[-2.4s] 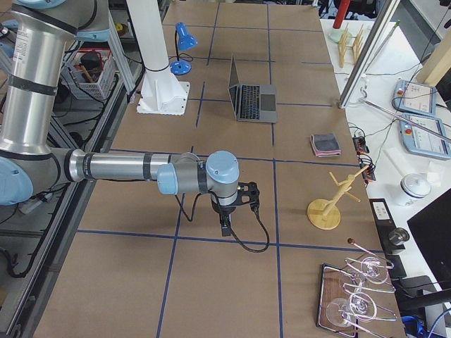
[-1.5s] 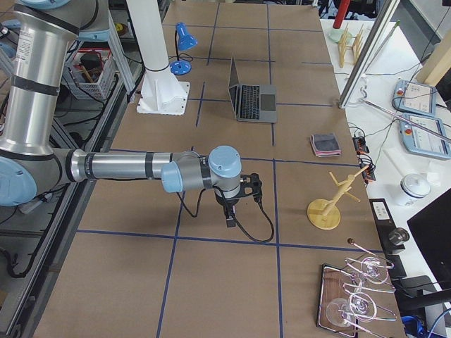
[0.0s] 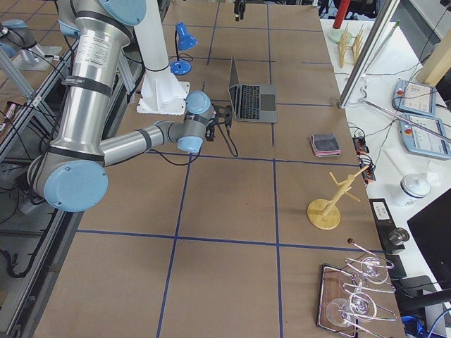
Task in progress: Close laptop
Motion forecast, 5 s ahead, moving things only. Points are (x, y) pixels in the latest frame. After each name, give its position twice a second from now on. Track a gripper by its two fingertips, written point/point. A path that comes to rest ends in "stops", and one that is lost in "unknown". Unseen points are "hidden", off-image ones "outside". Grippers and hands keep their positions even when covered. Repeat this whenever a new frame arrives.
robot's left gripper: (240, 24)/(236, 25) (233, 41)/(229, 41) (225, 62)/(222, 63) (221, 68)/(220, 68) (221, 68)/(221, 68) (228, 65)/(228, 65) (235, 62)/(235, 62) (241, 59)/(241, 59) (242, 61)/(242, 61) (247, 63)/(247, 63) (256, 69)/(256, 69)
robot's right gripper: (213, 116)/(212, 134) (209, 100)/(207, 118) (212, 91)/(209, 106) (215, 90)/(214, 93) (215, 91)/(215, 91) (217, 92)/(217, 92) (224, 93)/(224, 93) (233, 87)/(233, 87) (241, 91)/(241, 91) (249, 93)/(249, 93) (255, 97)/(255, 97)

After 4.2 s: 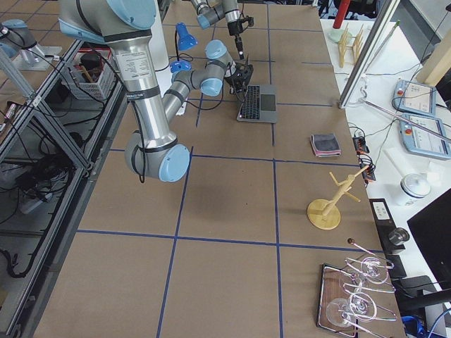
robot's left gripper: (243, 61)/(243, 61) (250, 65)/(250, 65) (258, 72)/(258, 72) (263, 82)/(263, 82) (261, 79)/(262, 81) (254, 60)/(254, 68) (255, 38)/(252, 46) (258, 10)/(254, 16) outside/(245, 1) outside/(239, 1) outside/(238, 2)
robot's right gripper: (245, 91)/(245, 91) (251, 95)/(251, 95) (256, 101)/(256, 101) (258, 112)/(258, 112) (257, 109)/(254, 116) (257, 110)/(255, 123) (259, 128)/(260, 142) (254, 161)/(259, 178) (238, 192)/(242, 214) (232, 200)/(235, 222) (230, 202)/(232, 224)

